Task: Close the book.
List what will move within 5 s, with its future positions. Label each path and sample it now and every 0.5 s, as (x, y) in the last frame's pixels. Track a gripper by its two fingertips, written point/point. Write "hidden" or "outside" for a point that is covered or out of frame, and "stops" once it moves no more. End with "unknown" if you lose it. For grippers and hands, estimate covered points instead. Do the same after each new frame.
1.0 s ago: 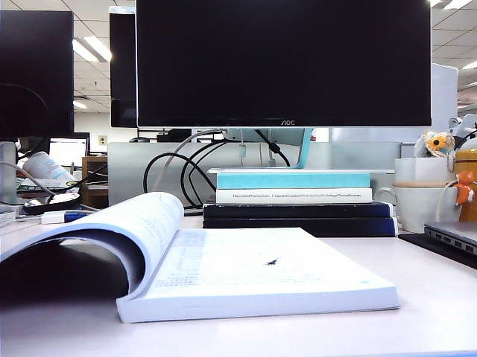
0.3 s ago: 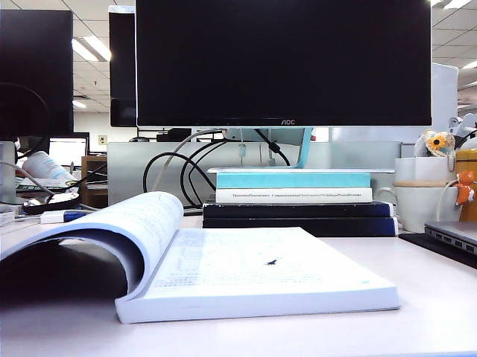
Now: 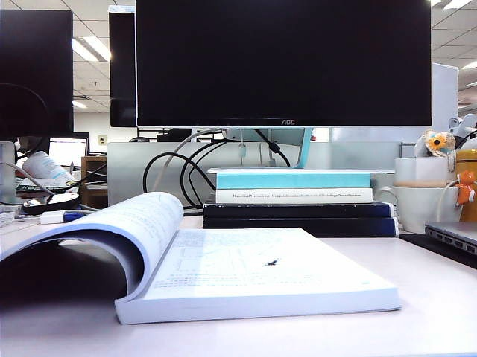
blue paperback book: (201, 264) (201, 264) (201, 264) (201, 264) (201, 264) (201, 264) (201, 264) (225, 262) (250, 270) stops
robot's left gripper: outside outside outside outside outside (6, 158)/(6, 158) (53, 244)/(58, 243) (89, 206)/(94, 205) (150, 118)/(154, 117) (39, 30)/(43, 29) (25, 53)/(33, 50)
robot's right gripper: outside (444, 10)/(444, 10) outside (376, 15)/(376, 15) (326, 77)/(326, 77) (320, 74)/(320, 74) (323, 85)/(323, 85) (319, 80)/(319, 80) (342, 99)/(342, 99) (357, 65)/(357, 65) (455, 38)/(455, 38)

